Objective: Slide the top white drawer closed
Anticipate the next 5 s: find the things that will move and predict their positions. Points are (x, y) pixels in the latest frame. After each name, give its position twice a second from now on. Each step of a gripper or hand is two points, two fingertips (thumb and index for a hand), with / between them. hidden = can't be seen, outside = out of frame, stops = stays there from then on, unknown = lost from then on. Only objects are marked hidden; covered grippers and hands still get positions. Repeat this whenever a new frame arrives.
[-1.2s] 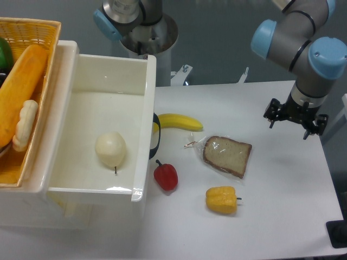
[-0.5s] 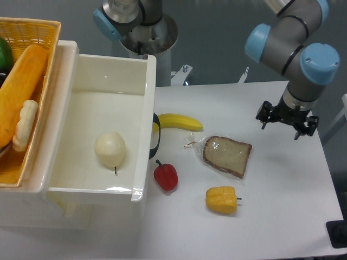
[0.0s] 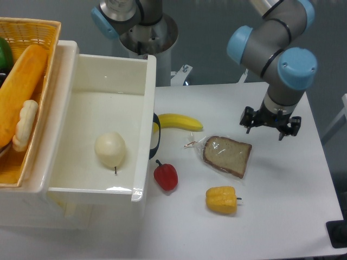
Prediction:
white drawer with black handle: (102, 127) (102, 127) (102, 127) (102, 127) (102, 127) (100, 127) (91, 126) (79, 126) (63, 126) (51, 127) (44, 128)
pale cream pear: (111, 149) (111, 149) (111, 149) (111, 149) (111, 149) (109, 149) (99, 147) (87, 146) (71, 146) (61, 146) hidden
gripper: (280, 136)/(250, 129) (238, 140)/(229, 139) (203, 133)/(198, 131) (183, 142)/(178, 140) (172, 142)/(167, 140) (162, 139)/(157, 137) (152, 137)/(147, 134) (140, 135)/(134, 133) (125, 136)/(119, 133) (111, 136)/(106, 134) (100, 140)/(94, 137)

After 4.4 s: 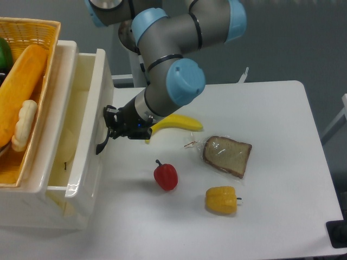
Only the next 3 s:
white drawer with black handle: (52, 127) (46, 127) (40, 128) (35, 128) (35, 128) (39, 128) (54, 127)
human hand: outside outside outside outside outside (94, 145)/(102, 137) (106, 138)/(114, 125)
gripper: (114, 136)/(108, 133) (103, 140)/(97, 137) (96, 145)/(90, 142) (125, 147)/(112, 142) (212, 147)/(180, 142) (275, 137)/(242, 132) (309, 119)/(278, 108)

